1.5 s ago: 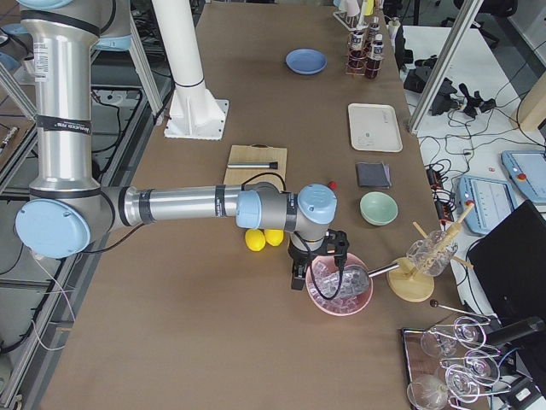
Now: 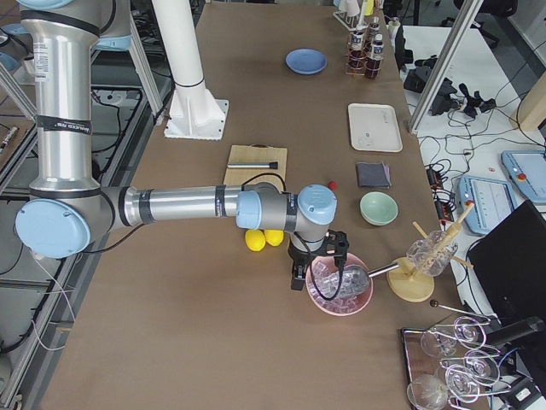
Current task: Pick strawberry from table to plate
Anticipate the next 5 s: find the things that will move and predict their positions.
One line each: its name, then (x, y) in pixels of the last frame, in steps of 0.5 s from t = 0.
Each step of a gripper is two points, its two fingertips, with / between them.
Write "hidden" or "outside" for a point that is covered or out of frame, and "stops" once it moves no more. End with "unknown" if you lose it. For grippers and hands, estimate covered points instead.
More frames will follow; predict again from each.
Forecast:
blue plate: (305, 61) (305, 61) (305, 61) (305, 61) (305, 61) (305, 61) (305, 61) (306, 61) (306, 62) (306, 63) (310, 72)
robot's left gripper: outside outside outside outside (318, 3)/(315, 9) (314, 29)/(313, 34) (312, 44)/(312, 49) (312, 48)/(312, 52) (309, 55)/(308, 58) stops
robot's right gripper: (297, 257)/(295, 285) (297, 258)/(294, 286) (297, 257)/(295, 285) (314, 242)/(318, 270) (320, 222)/(326, 248) (317, 211)/(323, 235) stops

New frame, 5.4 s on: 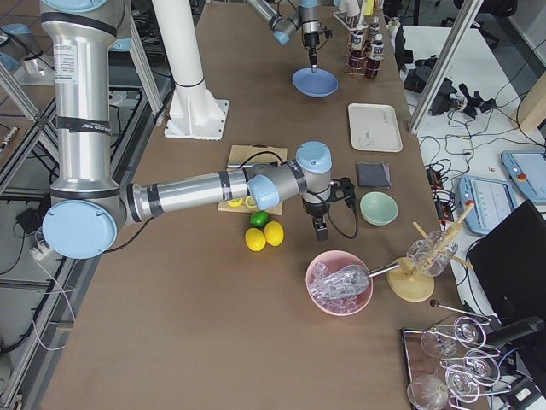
blue plate: (315, 82) (313, 101) (311, 119) stops
robot's left gripper: (313, 73)/(313, 73) (313, 96)/(313, 96) (309, 107)/(309, 107) (309, 107)/(309, 107) (313, 95)/(315, 98) (322, 54)/(323, 58) (326, 9)/(324, 15) outside stops
robot's right gripper: (315, 215)/(321, 239) (315, 215)/(321, 239) (316, 214)/(322, 238) (316, 214)/(322, 237) (319, 208)/(325, 232) (323, 188)/(326, 210) (320, 168)/(322, 188) (326, 165)/(328, 182) (328, 173)/(330, 189) (330, 175)/(333, 189) (331, 178)/(333, 191)

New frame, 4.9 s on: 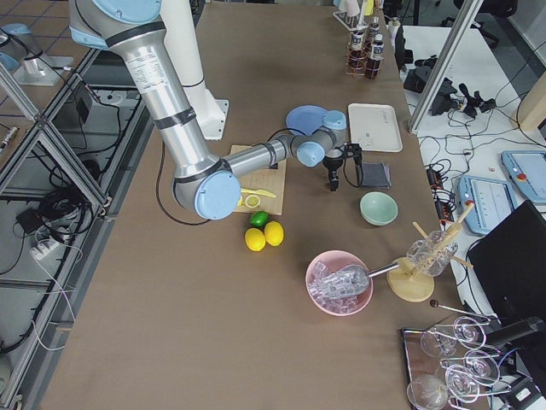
robot's right gripper: (331, 177)/(333, 190) (331, 179)/(333, 191) (334, 178)/(335, 184) (339, 147)/(338, 153) (322, 124)/(320, 130) (310, 118)/(308, 123) (309, 120)/(307, 125) (308, 122)/(307, 127) (309, 121)/(307, 128) (317, 110)/(314, 124) (335, 110)/(334, 125)

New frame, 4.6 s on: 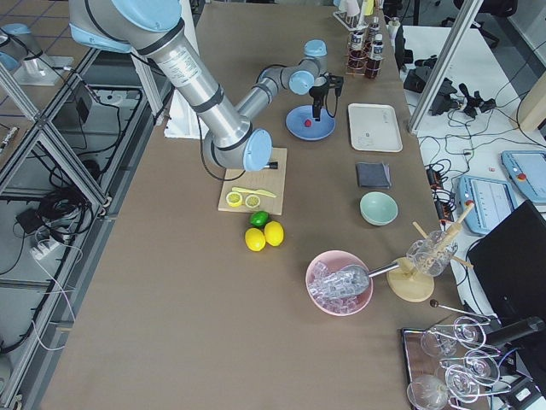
robot's right gripper: (320, 108)/(317, 122) (339, 116)/(339, 132) (347, 166)/(352, 187) (325, 227)/(332, 253) (312, 247)/(316, 275) (307, 257)/(310, 286) (305, 262)/(306, 291) stops

